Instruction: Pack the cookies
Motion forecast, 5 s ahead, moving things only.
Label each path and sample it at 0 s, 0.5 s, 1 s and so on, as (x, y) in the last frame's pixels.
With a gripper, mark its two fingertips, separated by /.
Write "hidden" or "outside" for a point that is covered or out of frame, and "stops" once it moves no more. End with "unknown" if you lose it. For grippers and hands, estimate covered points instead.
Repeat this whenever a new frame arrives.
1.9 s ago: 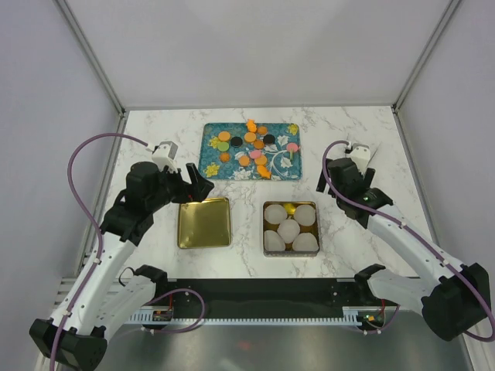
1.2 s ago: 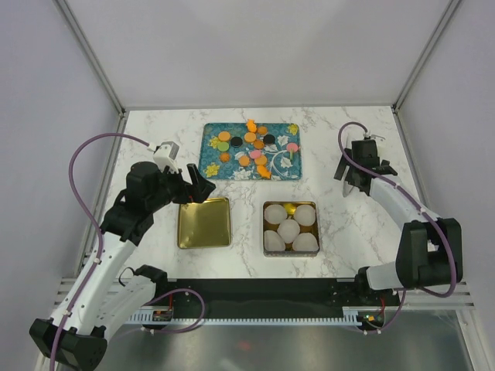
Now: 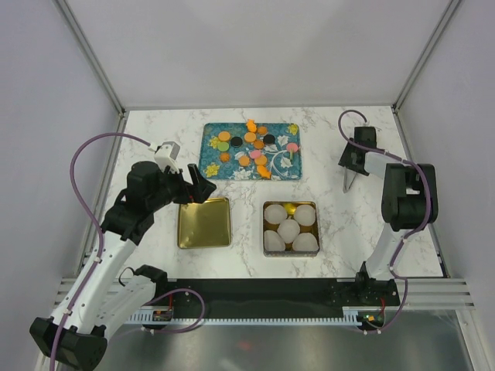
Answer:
metal tongs: (356, 162) (341, 155) (329, 151) (306, 158) (296, 163) (296, 162) (301, 170) (302, 212) (302, 222) stops
green round cookie: (291, 155) (291, 155) (291, 155) (291, 155) hidden hidden (286, 153) (279, 197) (276, 211) stops
robot's right gripper: (346, 165)/(361, 170) (333, 162)/(345, 165) (322, 156)/(334, 157) (297, 161)/(307, 161) (297, 169)/(306, 168) (298, 170)/(303, 169) (299, 175)/(304, 174) (302, 218)/(307, 216) (302, 227)/(306, 225) (299, 226)/(304, 225) (300, 227)/(309, 225)

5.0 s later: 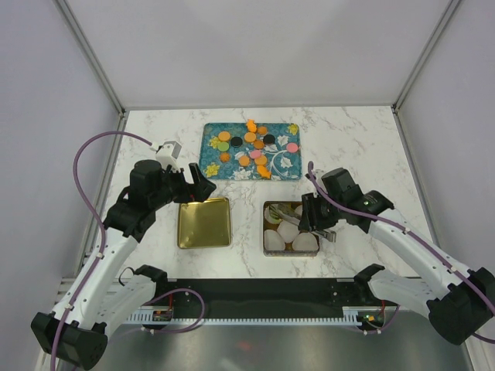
metal tongs: (302, 222) (302, 201) (289, 179) (281, 170) (279, 171) (278, 171) (286, 165) (308, 178) (321, 213) (322, 221) (322, 222)
orange fish-shaped cookie: (264, 172) (264, 172) (264, 172) (264, 170) (265, 168) (266, 165) (272, 153) (291, 161) (305, 199) (306, 209) (306, 211)
robot's right gripper: (299, 227)/(309, 225) (303, 207)/(313, 204) (283, 179)/(294, 177) (276, 178)/(287, 174) (276, 181)/(287, 176) (278, 179)/(285, 175) (281, 171)/(288, 169) (311, 183)/(319, 181) (324, 221)/(332, 220) (319, 225)/(328, 223) (320, 226)/(328, 225)

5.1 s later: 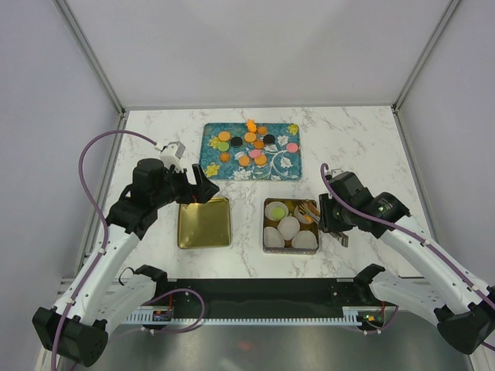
metal tongs: (322, 223) (322, 223) (322, 223) (322, 222) (317, 210) (290, 176) (275, 166) (275, 165) (281, 163) (293, 178) (307, 218)
orange round cookie: (261, 159) (261, 159) (261, 159) (261, 159) (261, 159) (261, 159) (261, 159) (264, 157) (270, 152) (275, 165) (284, 209)
robot's right gripper: (321, 226)/(329, 225) (320, 227)/(329, 225) (319, 227)/(330, 226) (318, 228)/(331, 226) (317, 218)/(329, 217) (279, 180)/(292, 176) (271, 175)/(284, 171) (270, 172)/(280, 169) (279, 169)/(289, 166) (294, 181)/(303, 179) (309, 225)/(318, 222)

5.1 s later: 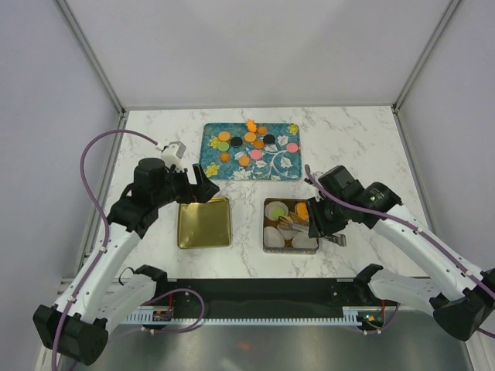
metal tongs: (311, 230) (312, 231) (313, 233) (313, 233) (291, 205) (263, 168) (258, 165) (257, 166) (264, 164) (280, 168) (307, 220)
orange round cookie: (244, 161) (244, 161) (244, 161) (244, 161) (244, 161) (244, 161) (244, 160) (245, 159) (250, 153) (259, 152) (278, 208)
robot's right gripper: (310, 235)/(319, 231) (312, 237)/(320, 234) (314, 240)/(323, 237) (311, 242)/(324, 237) (306, 223)/(316, 219) (262, 176)/(276, 172) (256, 171)/(269, 166) (256, 172)/(267, 168) (260, 170)/(268, 167) (281, 170)/(290, 167) (306, 228)/(314, 224)

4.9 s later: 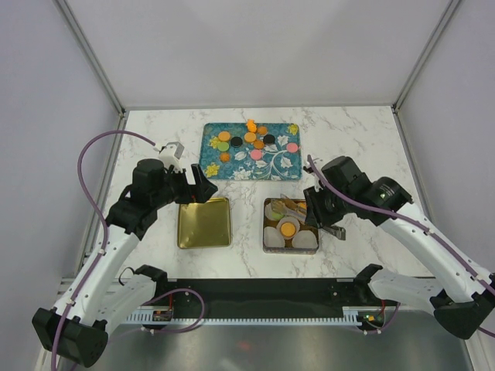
metal tongs: (307, 218) (304, 235) (302, 240) (302, 240) (295, 221) (282, 188) (267, 160) (265, 158) (268, 160) stops
orange round cookie: (279, 206) (273, 227) (272, 235) (273, 237) stops
robot's right gripper: (307, 223)/(314, 219) (303, 241)/(310, 237) (302, 246)/(309, 242) (300, 247)/(310, 241) (301, 241)/(309, 236) (279, 191)/(292, 186) (262, 164)/(275, 160) (263, 163)/(275, 159) (265, 165)/(277, 161) stops

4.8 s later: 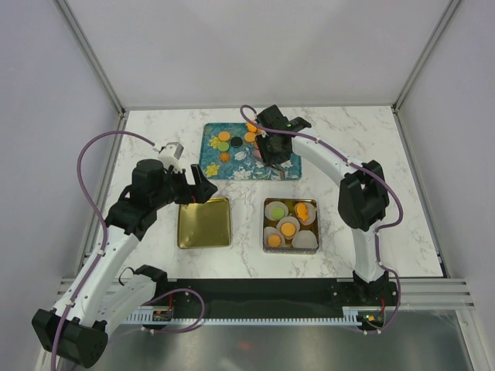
metal tongs: (268, 162) (273, 156) (296, 176) (322, 215) (330, 240) (332, 248) (331, 248) (325, 217) (340, 159) (341, 154) (339, 164)
pink round cookie: (258, 154) (261, 148) (279, 163) (301, 199) (307, 225) (307, 235) (307, 239) (306, 243) stops
robot's left gripper: (193, 187)/(216, 187) (193, 187)/(216, 187) (194, 187)/(216, 188) (195, 188)/(217, 188) (195, 188)/(217, 188) (195, 188)/(217, 188) (195, 188)/(217, 189) (195, 188)/(217, 189) (195, 189)/(218, 189) (192, 189)/(215, 189) (189, 197)/(212, 194)
robot's right gripper: (267, 166)/(277, 163) (271, 160)/(280, 157) (293, 178)/(302, 176) (321, 220)/(331, 219) (327, 245)/(337, 243) (329, 253)/(340, 251) (327, 254)/(340, 252) (324, 229)/(336, 227) (330, 160)/(340, 163) (333, 158)/(348, 162) (326, 170)/(346, 175)

